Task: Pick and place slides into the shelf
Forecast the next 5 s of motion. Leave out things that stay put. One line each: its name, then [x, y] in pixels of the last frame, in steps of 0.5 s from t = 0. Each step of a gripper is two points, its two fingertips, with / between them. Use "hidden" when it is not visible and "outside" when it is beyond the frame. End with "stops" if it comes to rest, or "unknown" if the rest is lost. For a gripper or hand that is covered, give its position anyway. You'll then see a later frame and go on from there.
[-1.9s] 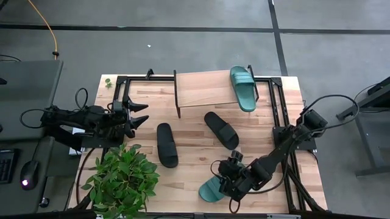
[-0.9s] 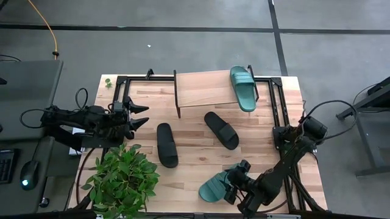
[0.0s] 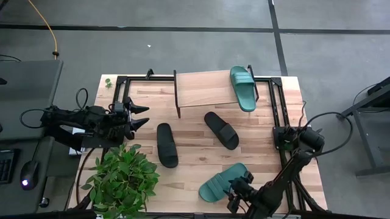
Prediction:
teal slide sandal: [223, 182] [223, 182] [223, 182] [223, 182] [223, 182] [223, 182] [225, 171] [228, 157] [227, 140] [223, 128] [219, 122]
robot's left gripper: [149, 109]/[150, 118] [149, 109]/[150, 118] [149, 109]/[150, 118] [149, 109]/[150, 118] [149, 109]/[150, 118] [150, 109]/[150, 119] [150, 109]/[150, 119] [150, 109]/[150, 119] [150, 109]/[150, 119] [154, 114]/[154, 123] [167, 119]/[167, 129]
robot's right gripper: [223, 191]/[228, 182] [221, 192]/[226, 183] [221, 192]/[226, 184] [222, 189]/[224, 185] [223, 187]/[223, 185] [223, 186]/[223, 185] [227, 181]/[227, 180] [226, 165]/[227, 165] [222, 145]/[222, 145] [215, 135]/[215, 135] [215, 128]/[216, 127]

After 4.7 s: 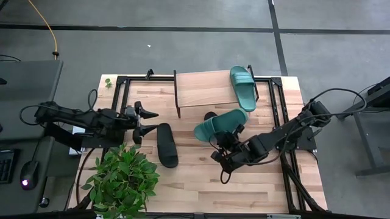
teal slide sandal: [221, 125] [218, 120] [214, 118] [211, 119] [208, 120] [208, 121] [203, 120] [200, 120] stops
robot's left gripper: [159, 116]/[159, 125] [170, 118]/[171, 128] [177, 119]/[177, 128] [177, 119]/[177, 127] [180, 122]/[180, 130] [183, 123]/[182, 131] [183, 124]/[182, 131] [183, 124]/[182, 132] [183, 126]/[182, 131] stops
robot's right gripper: [214, 133]/[214, 132] [215, 124]/[215, 123] [210, 127]/[210, 127] [205, 130]/[205, 130] [204, 131]/[204, 131] [204, 131]/[204, 131] [197, 133]/[197, 133] [196, 129]/[196, 129] [195, 129]/[195, 129] [195, 131]/[195, 131] [194, 133]/[194, 132]

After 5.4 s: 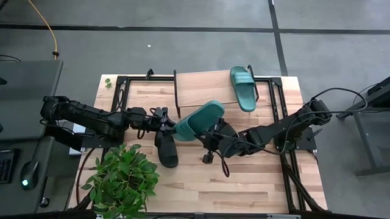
teal slide sandal: [198, 121] [198, 129] [197, 145] [195, 149] [195, 149] [195, 149] [195, 148] [195, 148] [193, 148] [194, 145] [200, 137]
robot's left gripper: [182, 129]/[182, 131] [182, 133]/[182, 135] [179, 139]/[178, 141] [178, 142]/[177, 145] [178, 142]/[177, 145] [179, 142]/[178, 144] [179, 142]/[178, 145] [179, 142]/[178, 144] [180, 138]/[179, 143] [180, 130]/[179, 139] [172, 126]/[171, 135]
robot's right gripper: [194, 134]/[195, 132] [194, 137]/[195, 130] [196, 144]/[196, 138] [196, 150]/[195, 144] [190, 150]/[189, 145] [184, 147]/[183, 142] [183, 146]/[183, 143] [183, 144]/[183, 143] [184, 141]/[184, 141] [190, 134]/[190, 134] [196, 126]/[196, 126]

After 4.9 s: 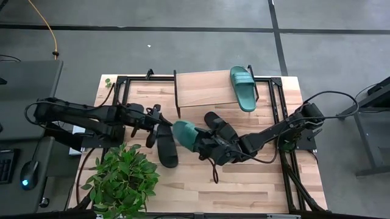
teal slide sandal: [199, 141] [203, 124] [206, 104] [211, 87] [215, 85] [219, 85] [223, 86] stops
robot's right gripper: [195, 128]/[195, 128] [204, 112]/[204, 112] [209, 89]/[210, 89] [212, 72]/[213, 72] [227, 67]/[227, 67] [241, 76]/[241, 76] [233, 75]/[233, 75] stops

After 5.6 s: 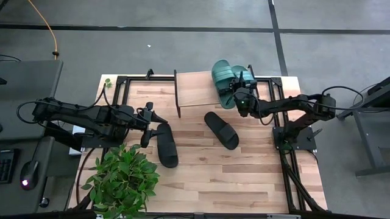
robot's right gripper: [233, 74]/[233, 74] [232, 76]/[232, 76] [230, 76]/[233, 76] [227, 77]/[234, 75] [226, 78]/[233, 76] [227, 78]/[234, 76] [227, 78]/[234, 76] [229, 79]/[236, 76] [229, 76]/[236, 74] [230, 78]/[237, 76] [221, 82]/[228, 78]

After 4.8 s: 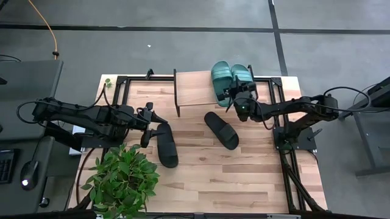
robot's right gripper: [227, 79]/[234, 77] [214, 89]/[220, 85] [212, 108]/[218, 103] [217, 131]/[220, 125] [225, 144]/[227, 137] [226, 144]/[228, 138] [228, 143]/[229, 137] [228, 141]/[229, 136] [227, 138]/[229, 133] stops

